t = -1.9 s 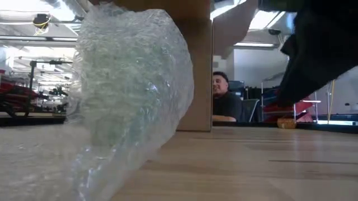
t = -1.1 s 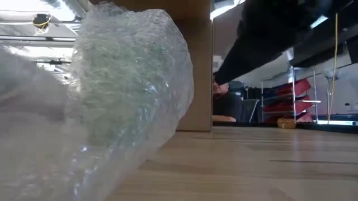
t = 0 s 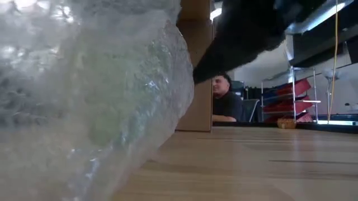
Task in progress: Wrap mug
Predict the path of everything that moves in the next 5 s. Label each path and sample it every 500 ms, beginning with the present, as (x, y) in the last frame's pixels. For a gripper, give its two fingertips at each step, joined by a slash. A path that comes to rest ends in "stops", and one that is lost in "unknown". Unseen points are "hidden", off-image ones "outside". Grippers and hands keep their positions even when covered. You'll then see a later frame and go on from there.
green mug: (124, 89) (124, 89) (124, 89) (126, 88) (128, 88) (128, 87) (126, 87) (128, 87) (139, 85) (138, 85) (140, 88)
clear bubble wrap sheet: (84, 92) (86, 92) (86, 92) (88, 93) (90, 93) (93, 93) (98, 94) (102, 94) (102, 97) (100, 98) (105, 98)
left gripper: outside outside outside outside outside (81, 21)/(72, 15) (75, 23)/(65, 19) (76, 26)/(65, 24) (95, 34)/(85, 33) (86, 47)/(77, 42) (98, 42)/(87, 42)
right gripper: (191, 77)/(195, 84) (154, 47)/(162, 53) (129, 36)/(137, 42) (134, 36)/(142, 43) (139, 36)/(148, 43) (141, 36)/(150, 43) (137, 35)/(146, 42) (138, 34)/(146, 40) (151, 30)/(159, 37) (151, 29)/(158, 36) (154, 31)/(162, 36)

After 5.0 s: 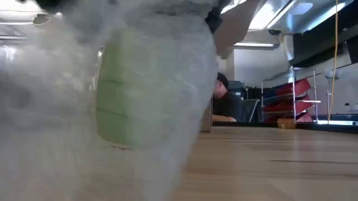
green mug: (140, 88) (154, 91) (159, 92) (159, 91) (160, 91) (161, 91) (162, 92) (163, 89) (176, 90) (182, 92) (175, 100)
clear bubble wrap sheet: (105, 98) (153, 99) (177, 97) (186, 94) (189, 89) (182, 81) (175, 73) (167, 73) (191, 67) (175, 65) (165, 104)
left gripper: (98, 42)/(87, 42) (134, 42)/(129, 35) (149, 41)/(146, 32) (149, 40)/(147, 31) (149, 41)/(149, 32) (147, 45)/(150, 35) (145, 49)/(151, 38) (137, 59)/(144, 47) (159, 46)/(162, 36) (163, 51)/(168, 42) (161, 60)/(169, 51)
right gripper: (154, 31)/(162, 36) (164, 15)/(174, 18) (179, 10)/(191, 12) (198, 12)/(212, 13) (208, 15)/(221, 15) (202, 18)/(215, 18) (197, 22)/(208, 22) (171, 31)/(182, 31) (190, 31)/(201, 31) (187, 50)/(197, 51) (183, 66)/(191, 73)

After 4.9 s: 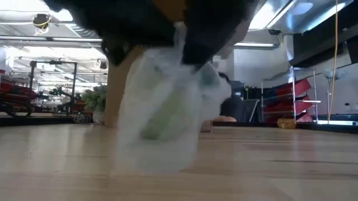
green mug: (175, 99) (179, 102) (187, 102) (202, 98) (205, 97) (202, 97) (200, 96) (206, 96) (208, 97) (207, 97) (198, 96)
clear bubble wrap sheet: (167, 104) (158, 105) (167, 105) (217, 87) (228, 83) (228, 83) (226, 83) (216, 85) (214, 86) (217, 85) (213, 82)
left gripper: (166, 65)/(173, 56) (140, 40)/(149, 32) (148, 81)/(161, 72) (156, 111)/(175, 84) (153, 75)/(166, 61) (155, 63)/(169, 52) (158, 62)/(174, 50) (161, 66)/(169, 57) (161, 67)/(167, 61) (161, 66)/(168, 60) (158, 55)/(171, 48)
right gripper: (185, 64)/(194, 72) (175, 73)/(182, 78) (174, 82)/(182, 85) (194, 66)/(203, 67) (199, 63)/(208, 64) (193, 64)/(203, 65) (188, 63)/(198, 64) (188, 54)/(198, 56) (194, 47)/(203, 50) (229, 35)/(240, 37) (238, 51)/(256, 51)

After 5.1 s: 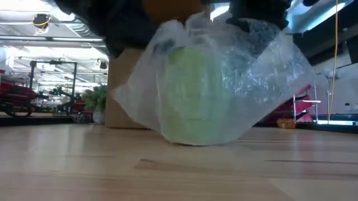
green mug: (196, 96) (182, 87) (195, 93) (200, 96) (205, 97) (206, 97) (201, 95) (194, 92) (187, 89) (189, 91) (191, 92)
clear bubble wrap sheet: (213, 81) (205, 72) (202, 78) (198, 88) (202, 90) (205, 89) (199, 86) (191, 83) (183, 79) (188, 83) (193, 87)
left gripper: (158, 52)/(172, 45) (149, 36)/(165, 28) (157, 58)/(172, 50) (164, 56)/(178, 49) (114, 42)/(143, 24) (132, 75)/(141, 65) (143, 73)/(148, 65) (147, 59)/(154, 50) (150, 45)/(161, 36) (155, 49)/(166, 40) (160, 52)/(172, 43)
right gripper: (238, 56)/(257, 56) (225, 47)/(238, 50) (209, 23)/(215, 26) (202, 62)/(212, 64) (204, 77)/(213, 79) (206, 78)/(215, 80) (200, 73)/(209, 74) (194, 66)/(203, 68) (187, 59)/(196, 61) (188, 62)/(197, 64) (189, 65)/(198, 67)

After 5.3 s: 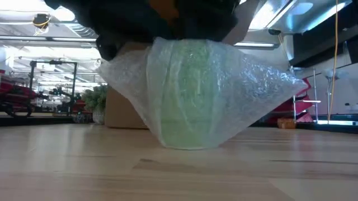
clear bubble wrap sheet: (196, 89) (197, 89) (198, 88) (199, 88) (201, 87) (204, 87) (203, 86) (202, 85) (205, 86) (205, 87) (196, 84)
right gripper: (190, 67)/(199, 69) (189, 64)/(197, 67) (187, 62)/(196, 64) (188, 57)/(196, 59) (189, 60)/(198, 62) (190, 49)/(200, 51) (205, 43)/(217, 46) (220, 37)/(234, 40) (241, 41)/(258, 41) (291, 89)/(281, 69) (271, 66)/(256, 49)

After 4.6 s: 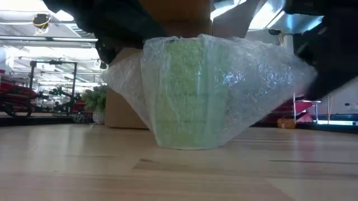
green mug: (190, 93) (191, 93) (191, 93) (192, 93) (192, 93) (193, 93) (195, 94) (196, 94) stops
clear bubble wrap sheet: (205, 87) (194, 84) (196, 84) (199, 84) (200, 84) (200, 84) (201, 85) (201, 85) (199, 87) (197, 88) (191, 88)
left gripper: (162, 52)/(174, 42) (163, 52)/(175, 42) (163, 53)/(175, 42) (164, 53)/(175, 43) (164, 53)/(175, 43) (165, 54)/(177, 44) (166, 55)/(178, 45) (167, 56)/(180, 46) stops
right gripper: (302, 101)/(285, 75) (263, 57)/(249, 42) (235, 52)/(231, 45) (208, 47)/(214, 48) (206, 56)/(215, 59) (202, 52)/(210, 55) (195, 42)/(202, 46) (191, 42)/(198, 45) (191, 56)/(199, 58) (192, 70)/(201, 71) (229, 14)/(243, 23)

